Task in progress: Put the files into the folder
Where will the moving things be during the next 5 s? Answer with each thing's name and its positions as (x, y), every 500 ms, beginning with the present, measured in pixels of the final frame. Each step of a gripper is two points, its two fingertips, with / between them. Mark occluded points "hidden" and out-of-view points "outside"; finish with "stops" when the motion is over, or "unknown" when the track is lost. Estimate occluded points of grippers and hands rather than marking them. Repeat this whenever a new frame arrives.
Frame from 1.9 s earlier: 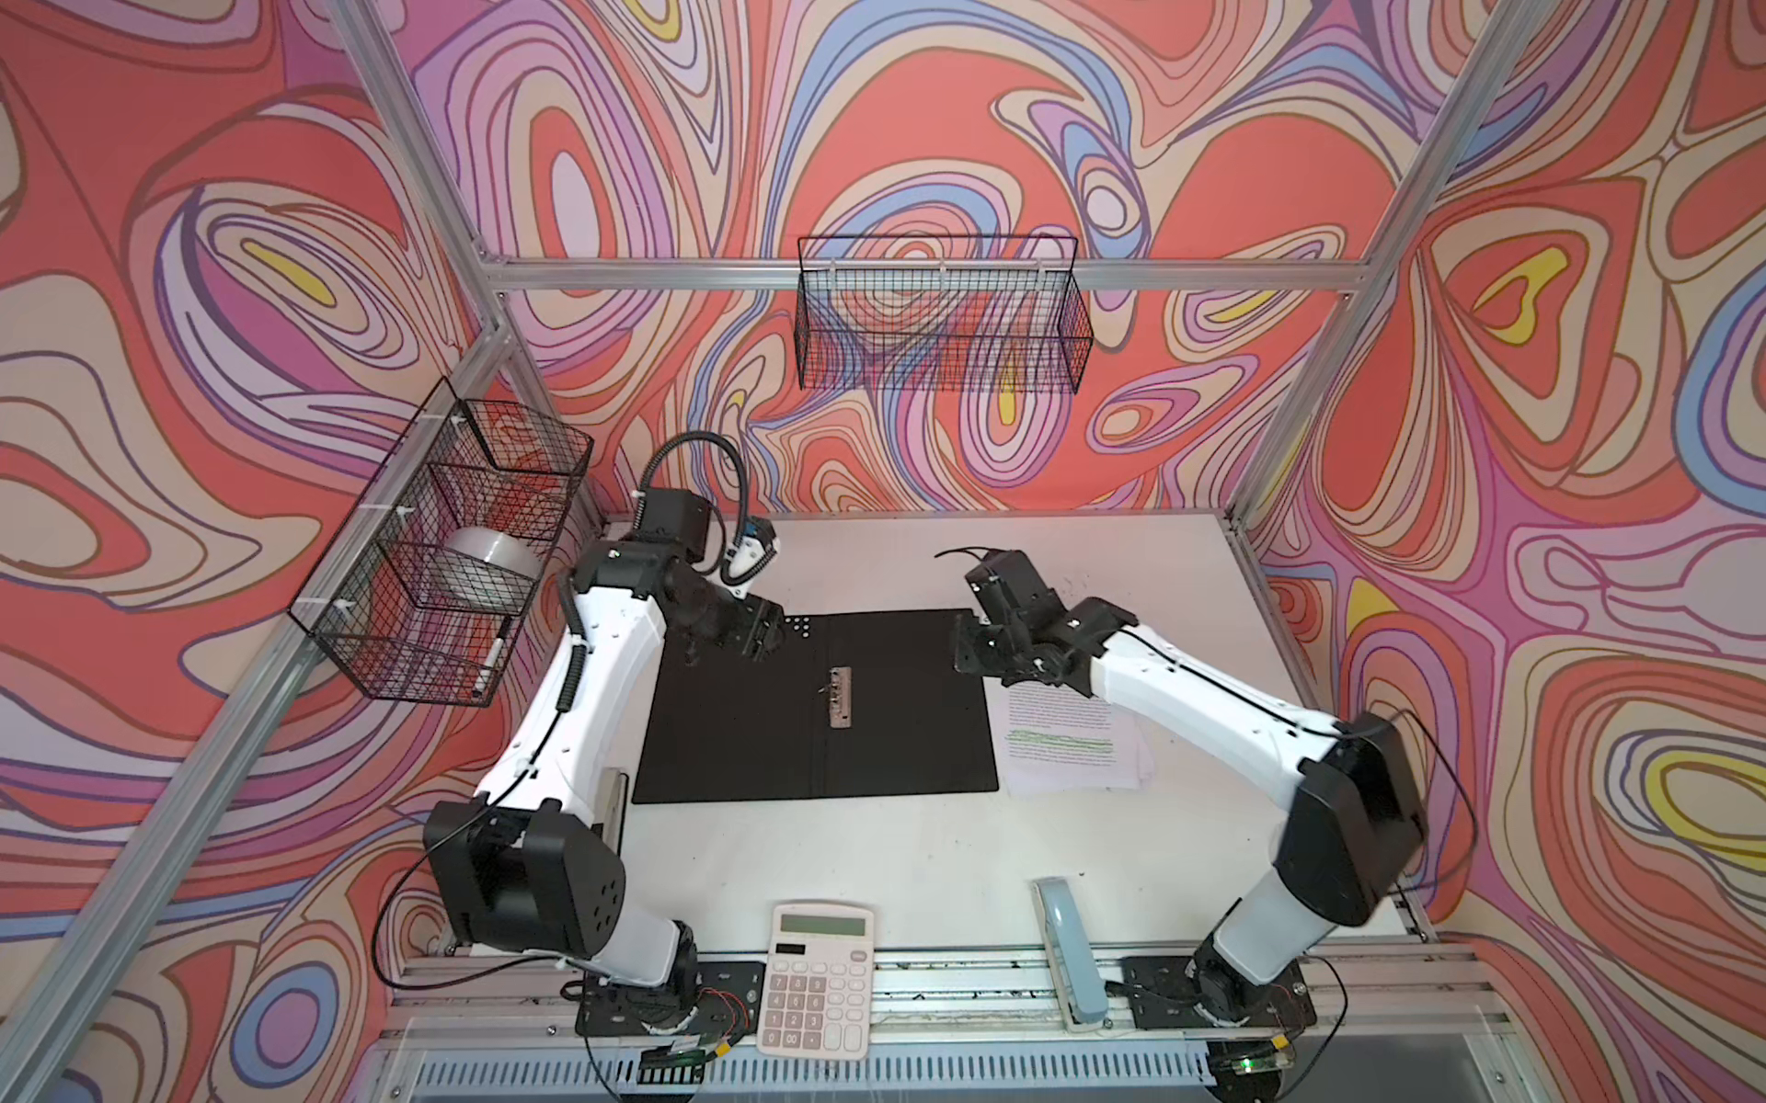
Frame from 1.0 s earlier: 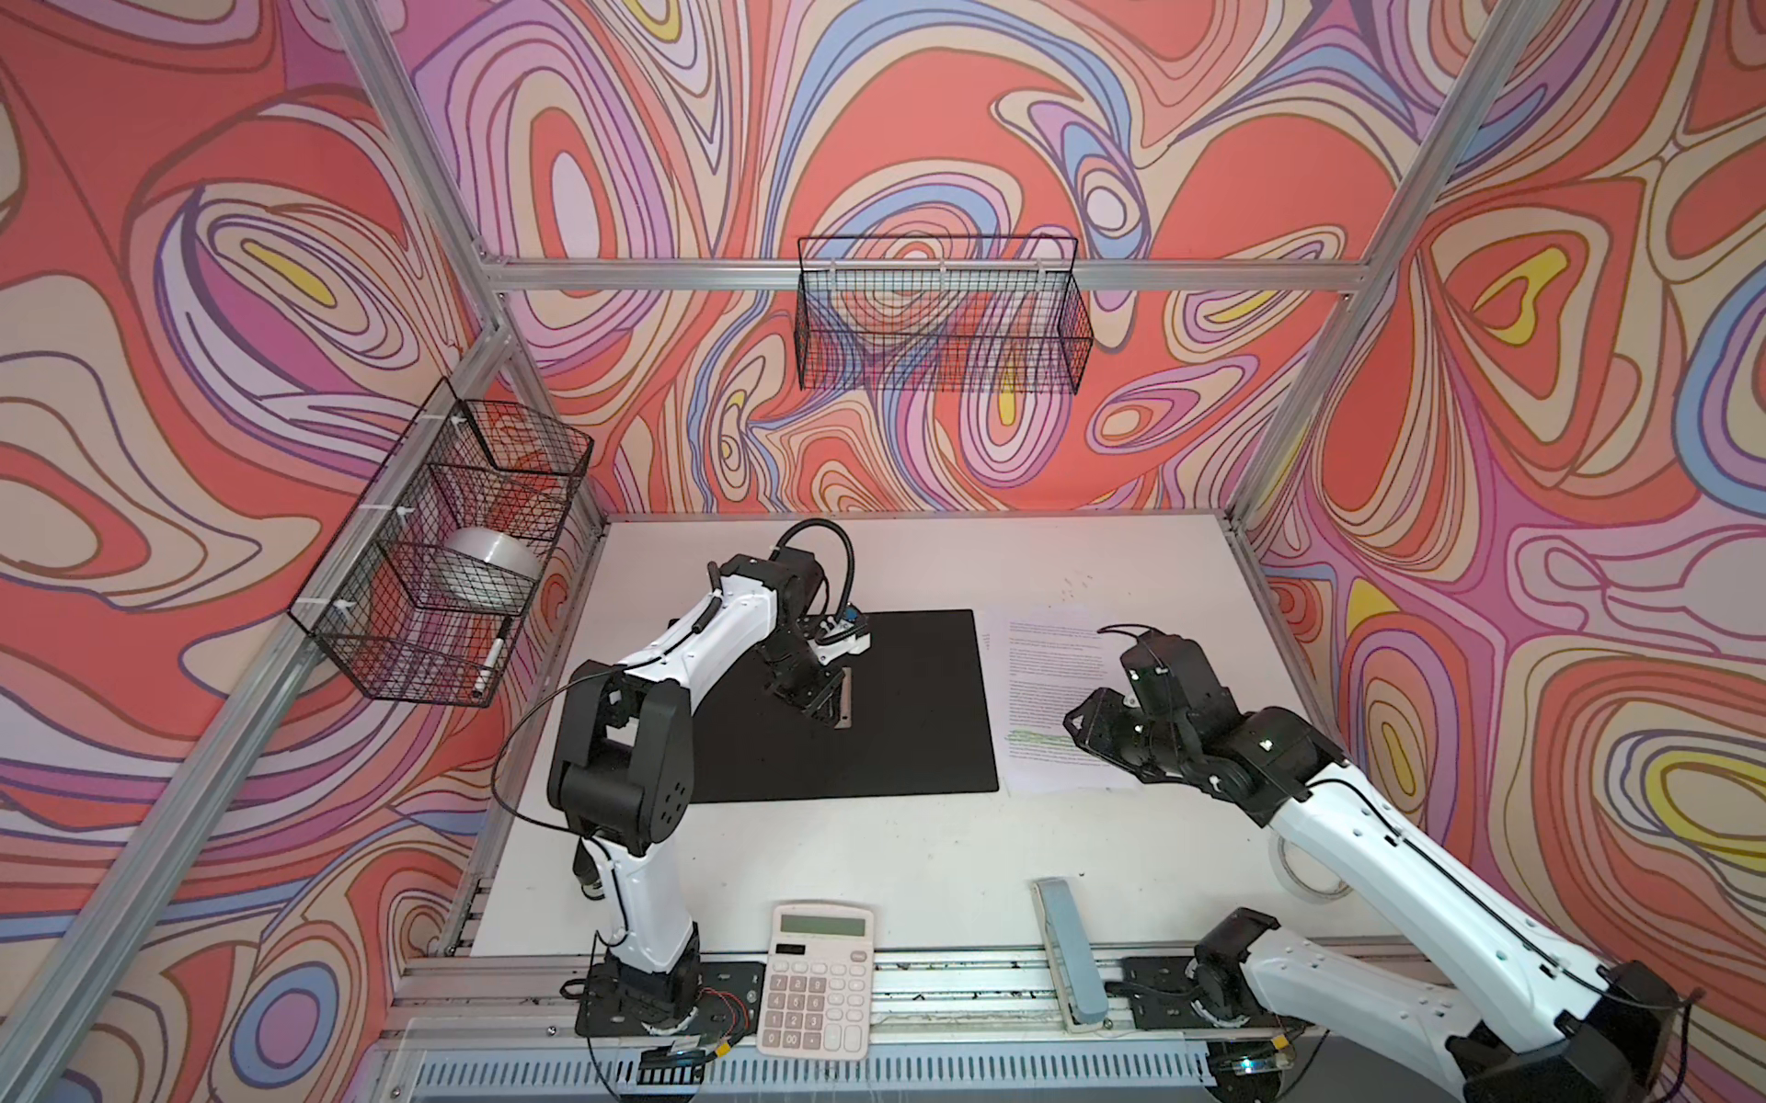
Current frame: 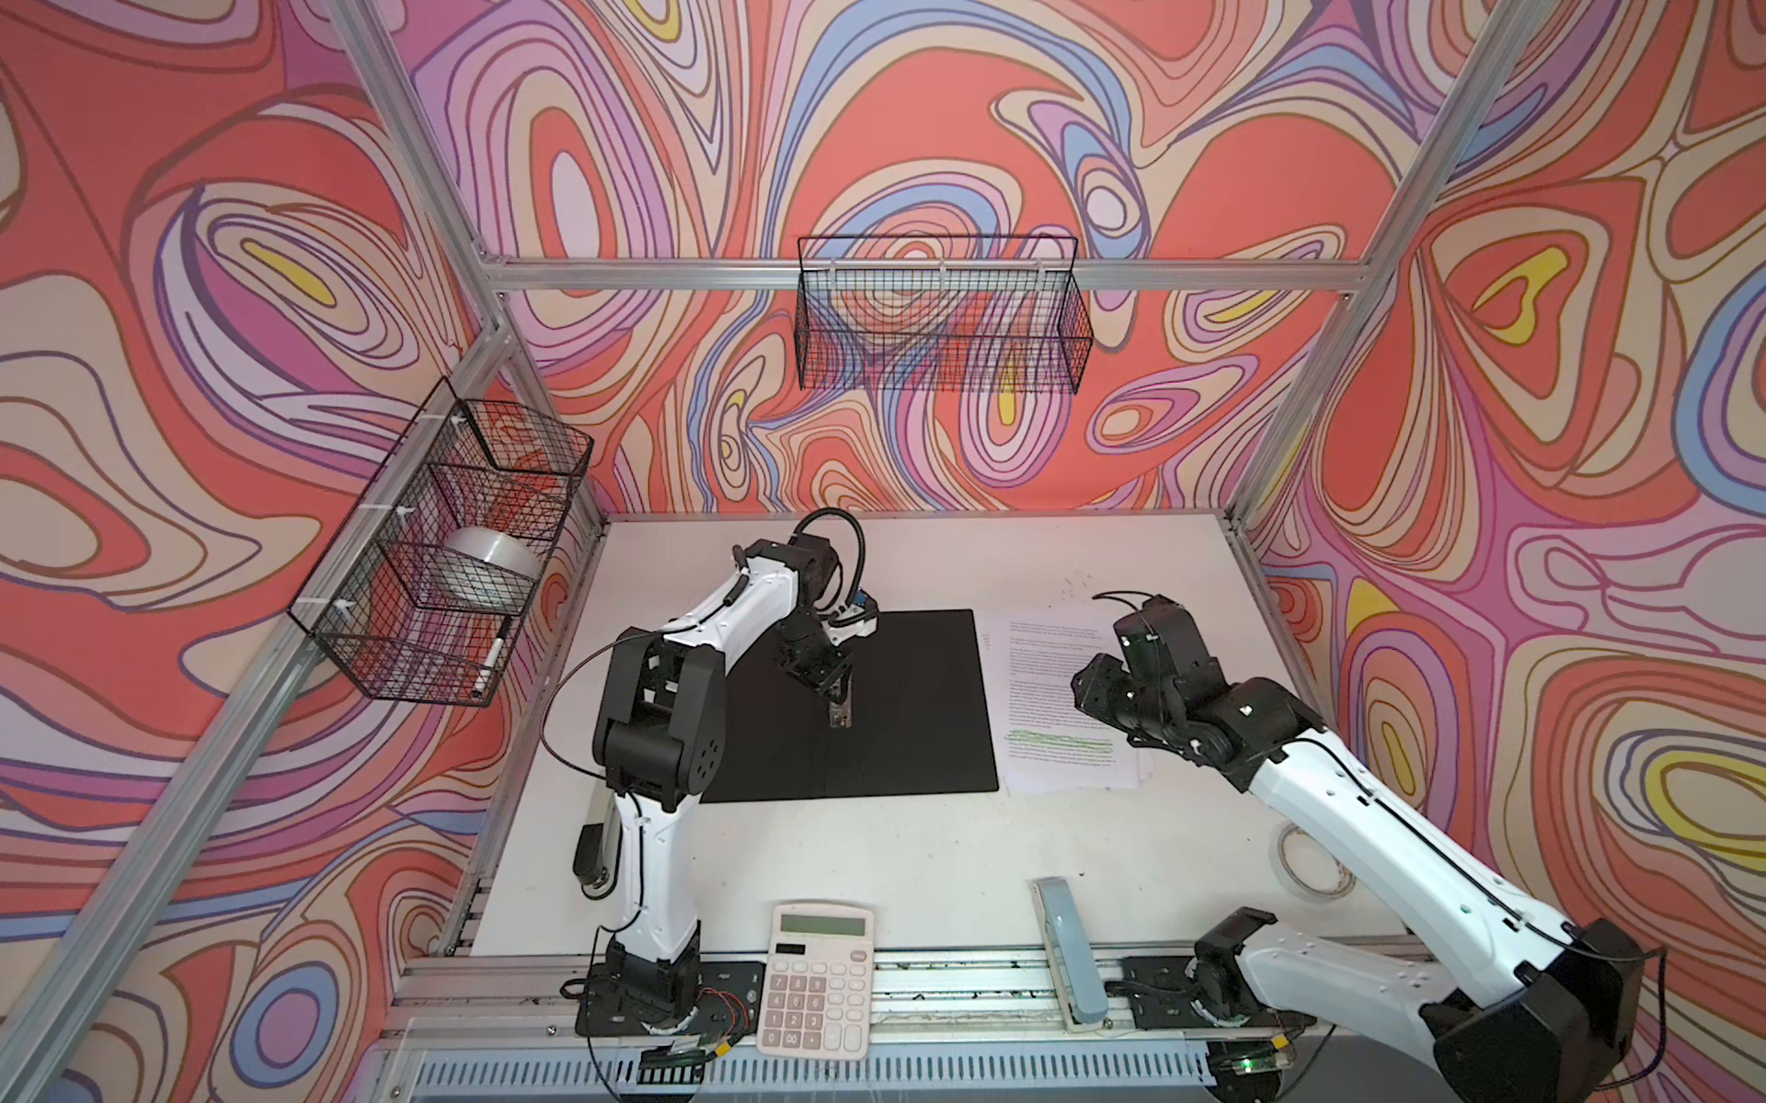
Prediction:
robot's left gripper: (827, 691)/(842, 701) (827, 668)/(845, 678) (817, 638)/(834, 649) (807, 703)/(820, 732) (813, 667)/(827, 699) (812, 645)/(826, 676) (820, 621)/(835, 651) (798, 630)/(819, 660) (802, 645)/(830, 670) (796, 665)/(825, 688) (794, 674)/(823, 696)
robot's right gripper: (1076, 679)/(1102, 691) (1086, 678)/(1113, 690) (1083, 671)/(1110, 683) (1084, 669)/(1111, 681) (1085, 668)/(1112, 680) (1086, 669)/(1113, 681) (1085, 666)/(1113, 678) (1098, 677)/(1140, 700) (1114, 707)/(1156, 727) (1103, 714)/(1141, 729) (1117, 717)/(1127, 720)

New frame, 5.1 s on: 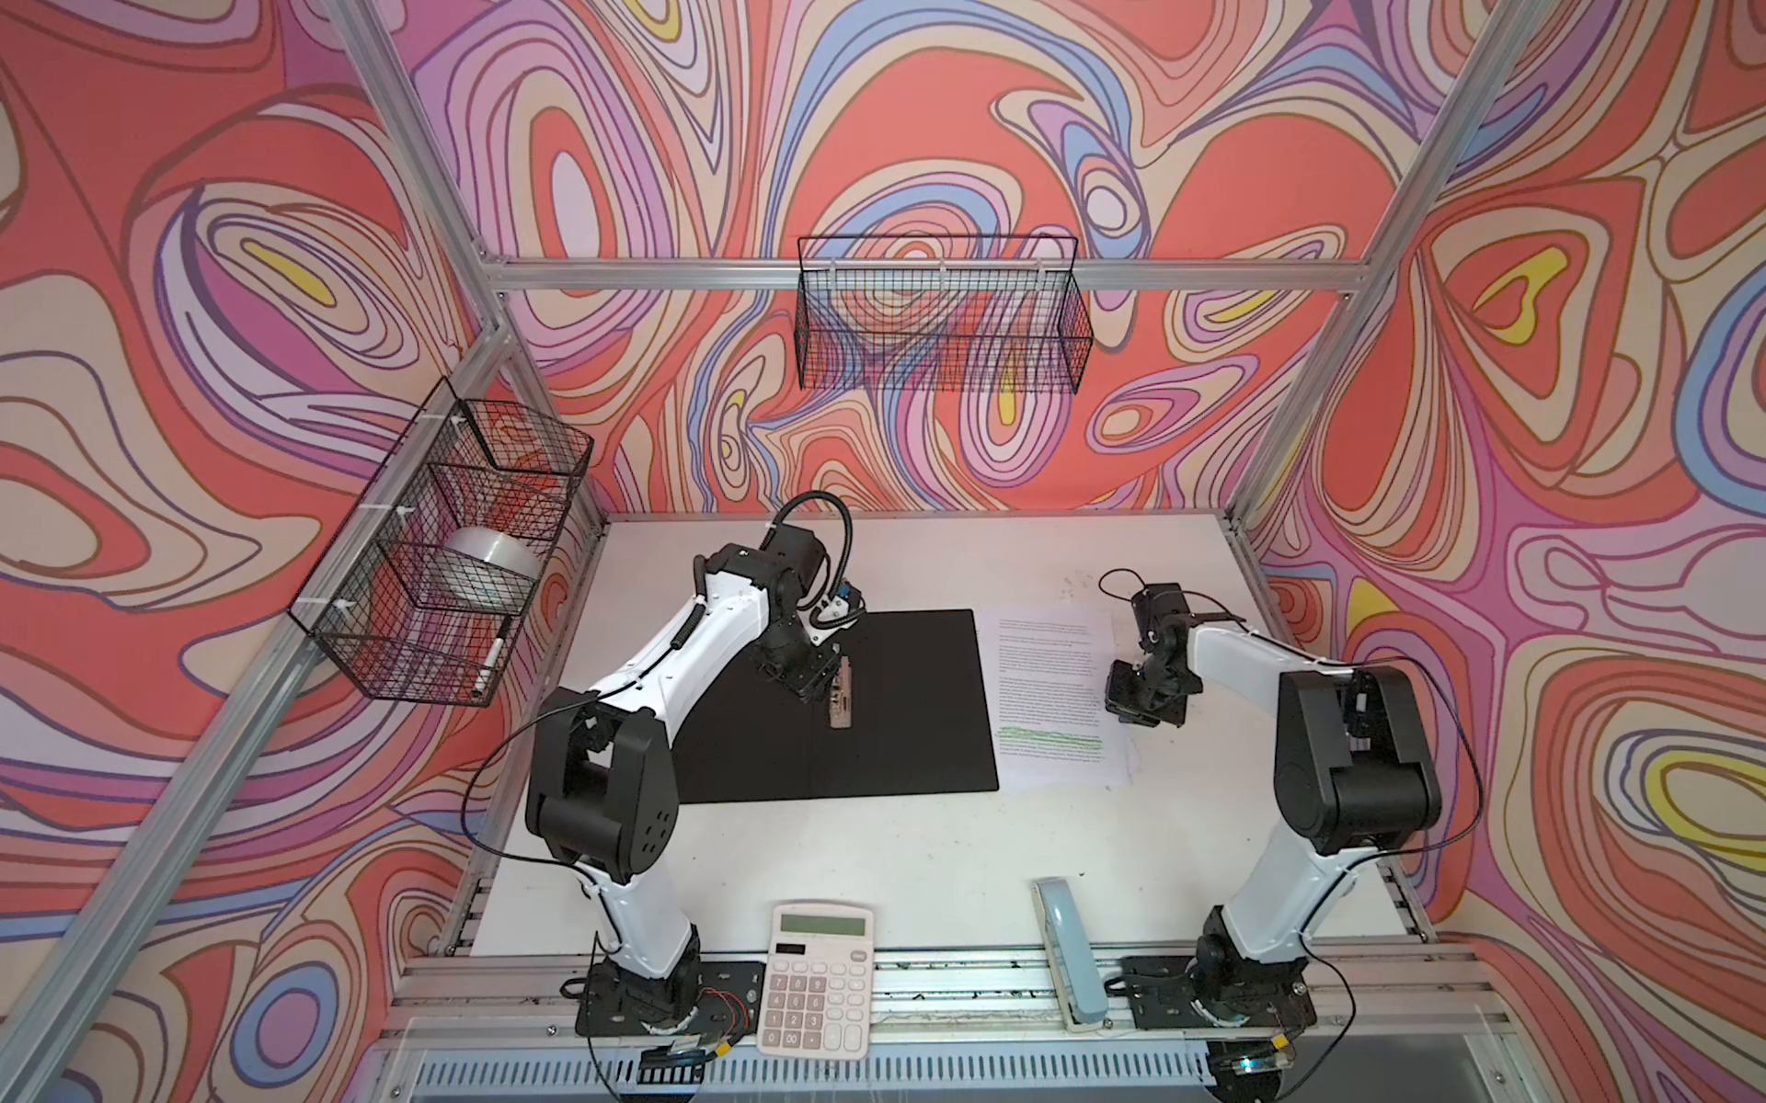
stack of printed papers: (1054, 698) (1054, 698) (1054, 698) (1054, 698) (1054, 698) (1061, 698) (1065, 698) (1074, 700) (1096, 660) (1120, 609) (1118, 579)
robot's left gripper: (794, 674)/(823, 697) (822, 668)/(851, 689) (978, 673)/(1011, 692) (988, 695)/(1023, 712) (994, 706)/(1027, 723) (1006, 710)/(1039, 724) (1011, 713)/(1044, 727) (1009, 716)/(1041, 728) (929, 600)/(961, 596) (866, 591)/(895, 572) (864, 599)/(893, 580)
robot's right gripper: (1122, 718)/(1124, 719) (1118, 703)/(1145, 713) (1122, 720)/(1150, 737) (1126, 732)/(1153, 752) (1124, 739)/(1151, 757) (1110, 736)/(1135, 755) (1114, 727)/(1129, 739) (1129, 732)/(1133, 735) (1148, 700)/(1149, 700) (1148, 620)/(1149, 621) (1134, 577)/(1134, 578)

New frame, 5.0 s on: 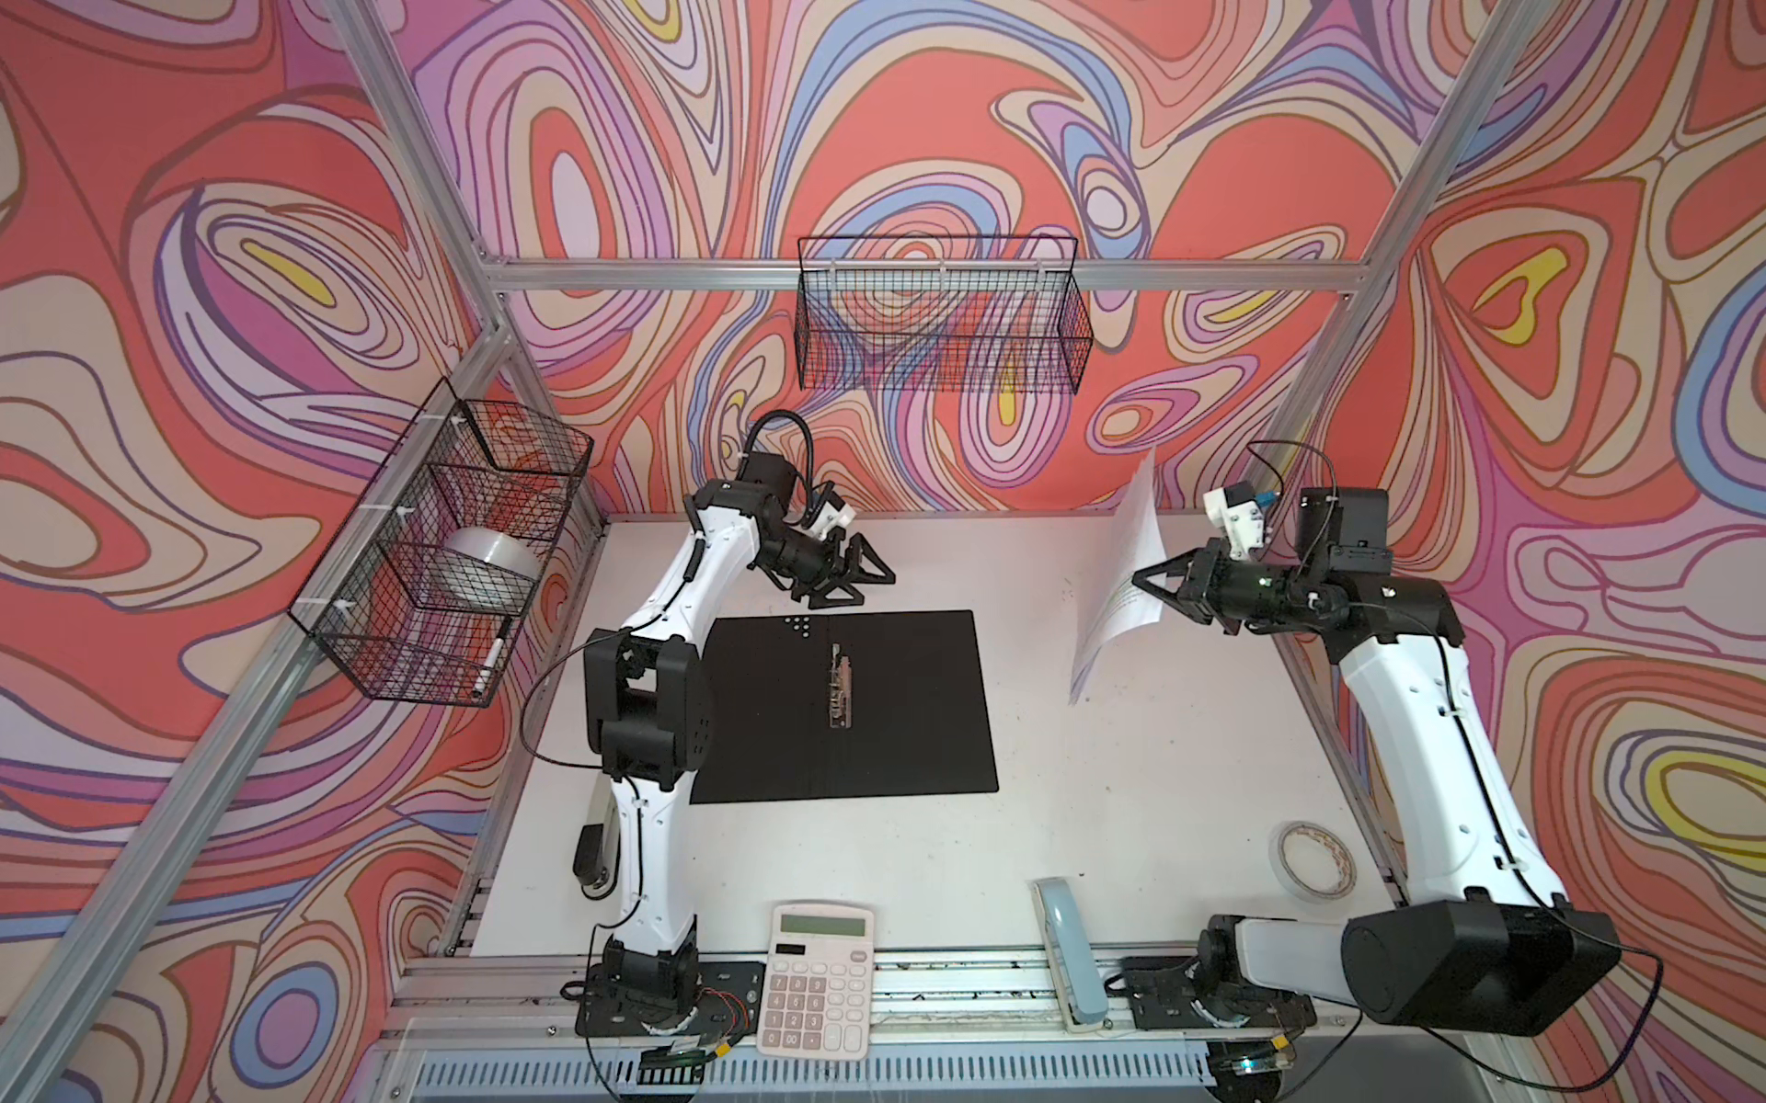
stack of printed papers: (1118, 579) (1010, 593) (954, 636) (988, 706) (991, 711) (993, 714) (993, 714) (992, 714) (986, 710) (980, 703) (970, 698)
robot's left gripper: (864, 599)/(893, 579) (832, 582)/(859, 561) (816, 574)/(844, 552) (816, 577)/(844, 555) (814, 576)/(842, 555) (810, 587)/(840, 568) (810, 598)/(839, 581) stops
robot's right gripper: (1134, 577)/(1134, 578) (1022, 577)/(1022, 577) (1021, 663)/(1021, 664) (1043, 720)/(1052, 728) (1052, 749)/(1081, 769) (1052, 735)/(1085, 752) (1051, 734)/(1081, 750) (1042, 742)/(1066, 757) (1047, 749)/(1055, 754) (1048, 734)/(1049, 734) (1032, 707)/(1032, 707)

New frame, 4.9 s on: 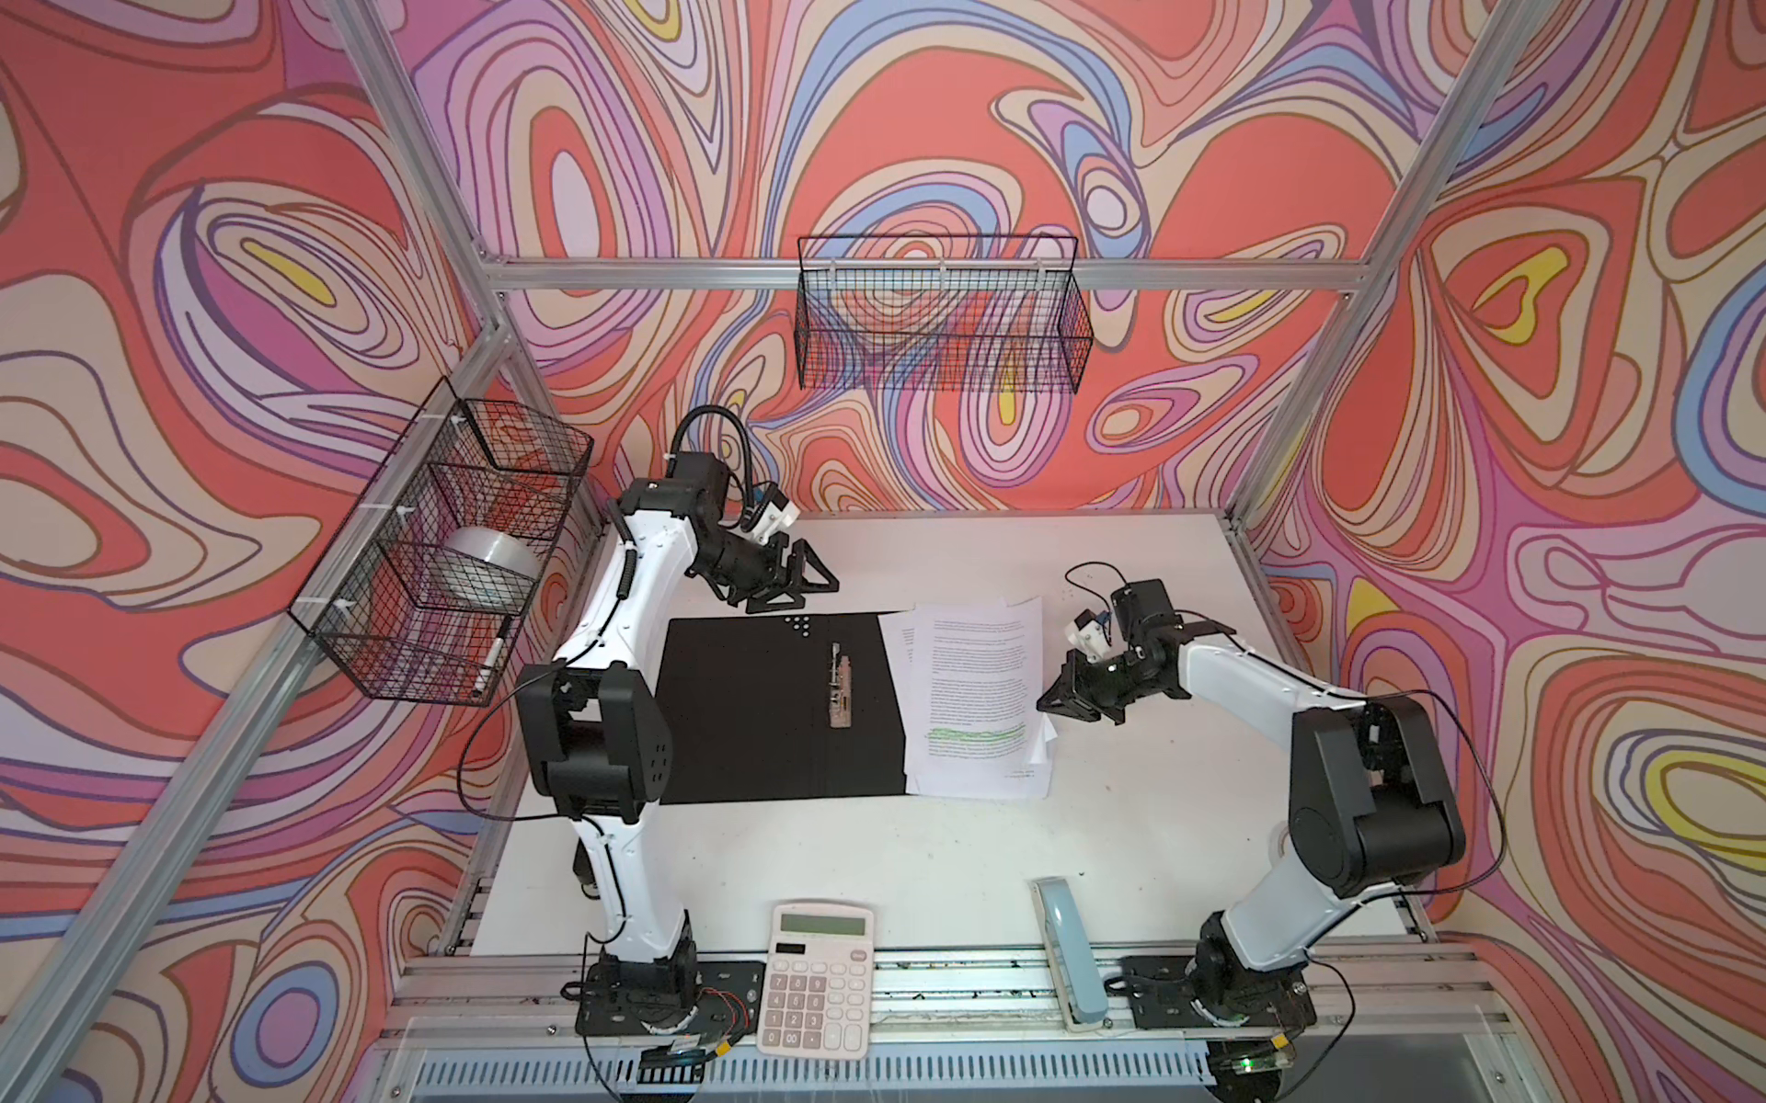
stack of printed papers: (974, 698) (966, 701) (966, 703) (961, 700) (948, 689) (937, 680) stops
robot's left gripper: (805, 603)/(836, 588) (804, 607)/(835, 592) (847, 648)/(881, 650) (847, 661)/(881, 666) (847, 659)/(882, 665) (848, 660)/(882, 666) stops
robot's right gripper: (1038, 707)/(1038, 707) (1025, 725)/(1044, 733) (1048, 733)/(1070, 746) (1029, 731)/(1047, 746) (1017, 713)/(1032, 728) (1008, 693)/(1020, 706) (1018, 706)/(1035, 719) (1005, 698)/(1020, 712) (997, 692)/(1010, 707) (993, 683)/(1001, 695) (998, 707)/(1001, 712)

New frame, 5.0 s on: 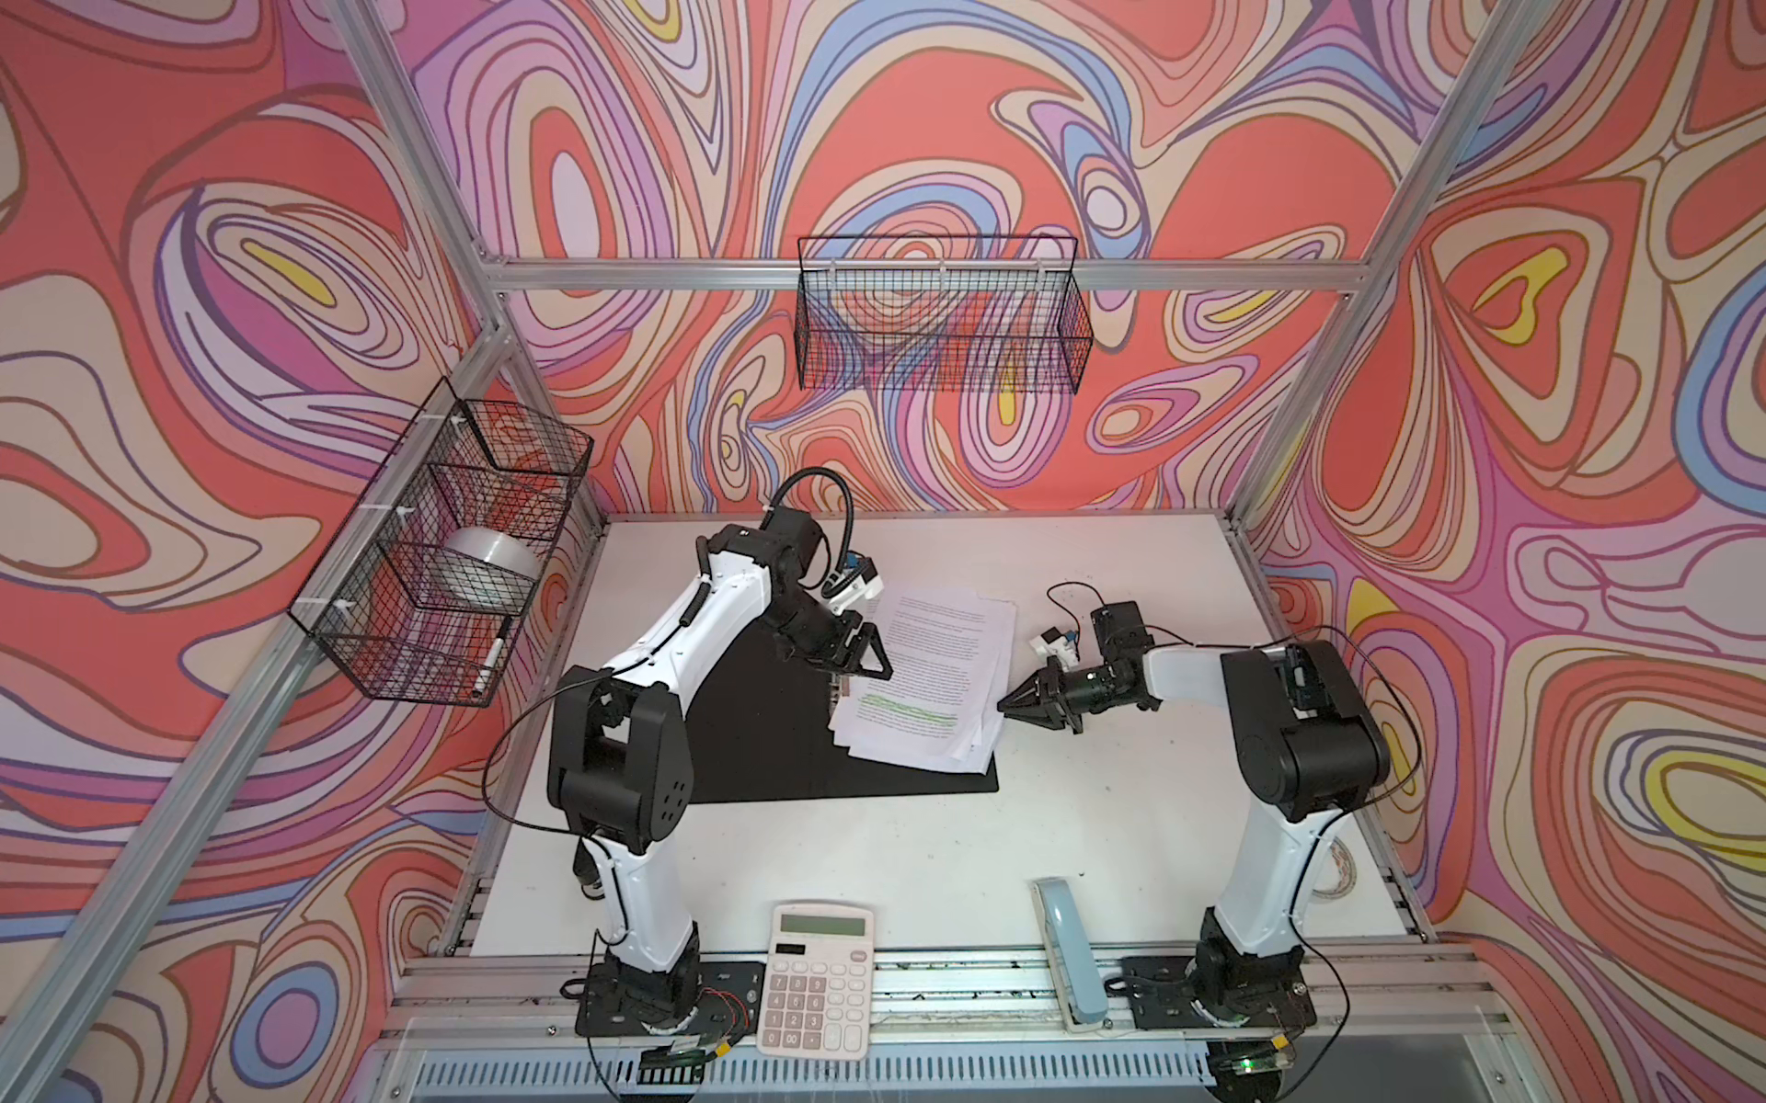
robot's right gripper: (998, 707)/(1001, 712) (996, 707)/(999, 712) (989, 731)/(997, 743) (984, 725)/(992, 734) (988, 729)/(988, 730) (991, 725)/(995, 729) (1004, 712)/(1014, 720) (987, 755)/(989, 757) (977, 759)/(980, 760) (972, 754)/(975, 756) (978, 727)/(990, 732)

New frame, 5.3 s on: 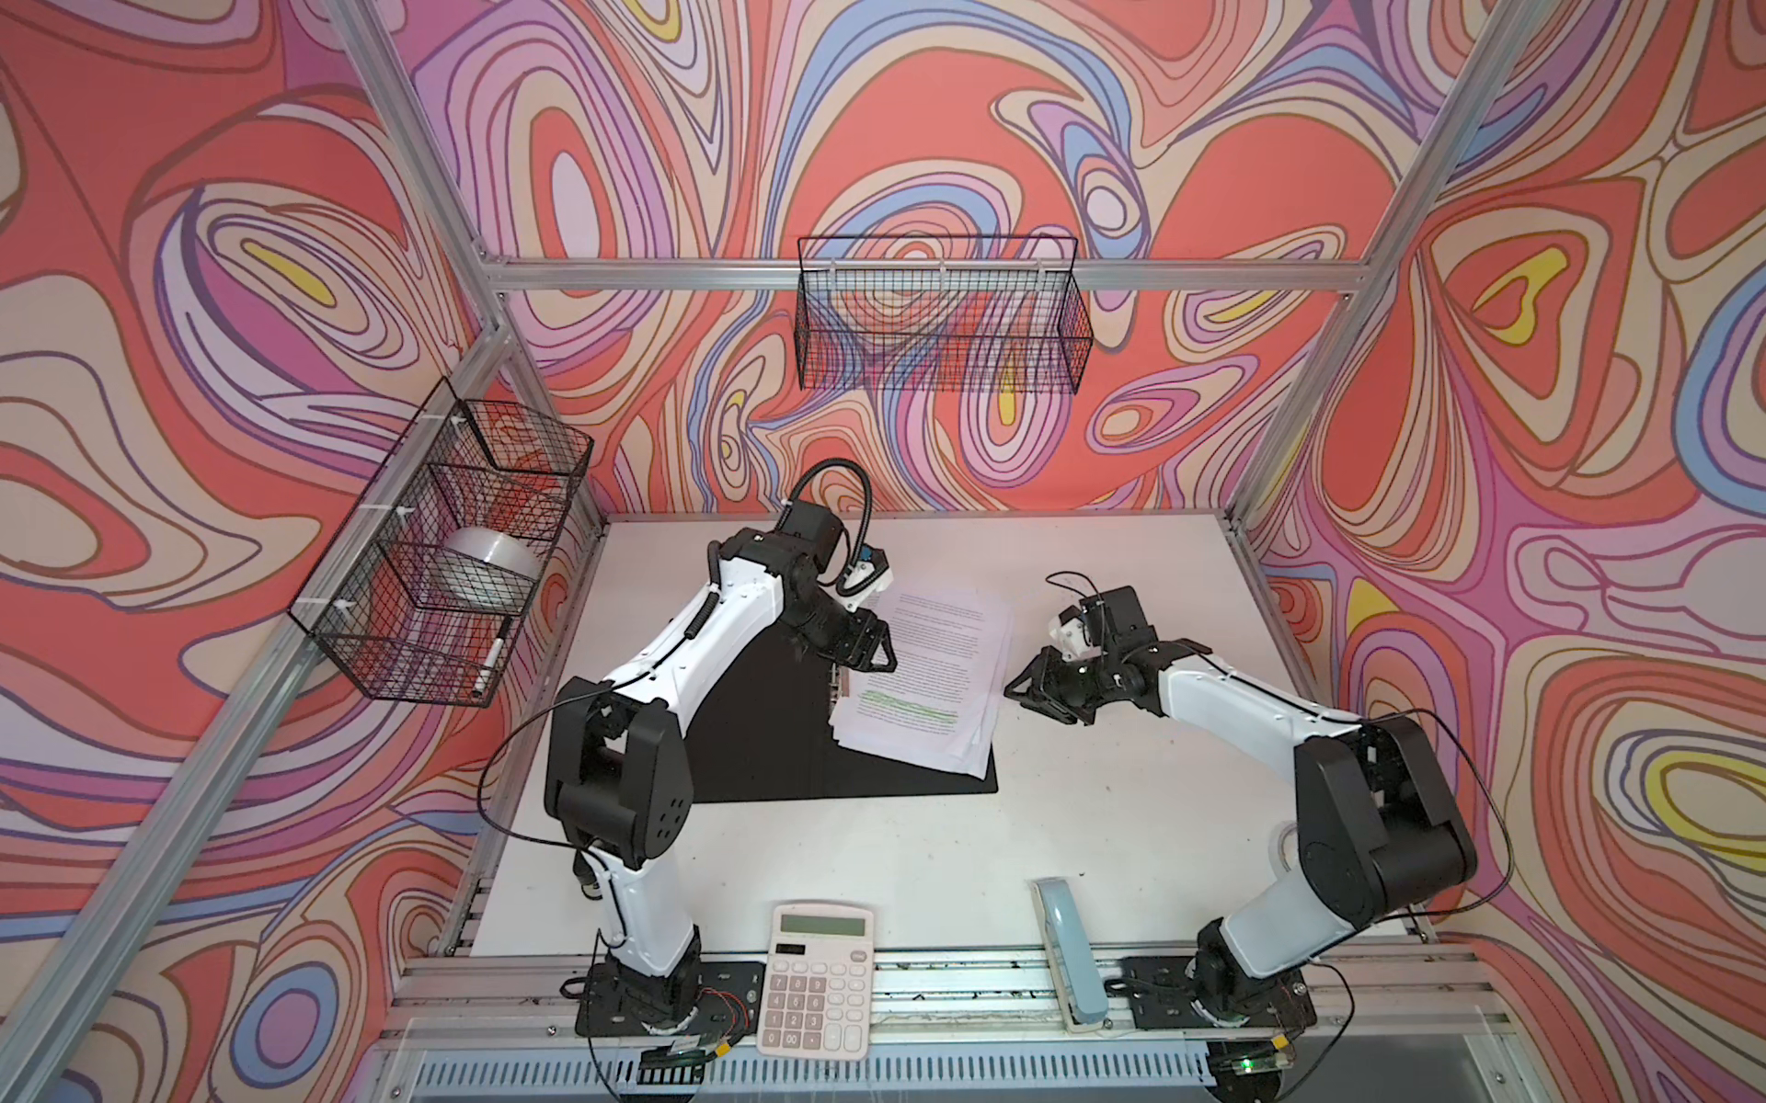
robot's left gripper: (857, 657)/(892, 666) (798, 626)/(838, 628) (804, 609)/(842, 607) (814, 615)/(851, 613) (811, 595)/(846, 601) (779, 606)/(825, 621) (774, 584)/(824, 602) (790, 599)/(841, 613) (771, 566)/(834, 582) (792, 560)/(850, 579) (821, 526)/(875, 556)
robot's right gripper: (1006, 691)/(1021, 701) (1002, 670)/(1017, 685) (984, 644)/(997, 659) (984, 641)/(997, 654) (1001, 646)/(1020, 656) (1005, 708)/(1027, 715) (1019, 715)/(1043, 724) (997, 711)/(1020, 720) (966, 700)/(987, 707) (946, 680)/(970, 688) (952, 752)/(975, 756)

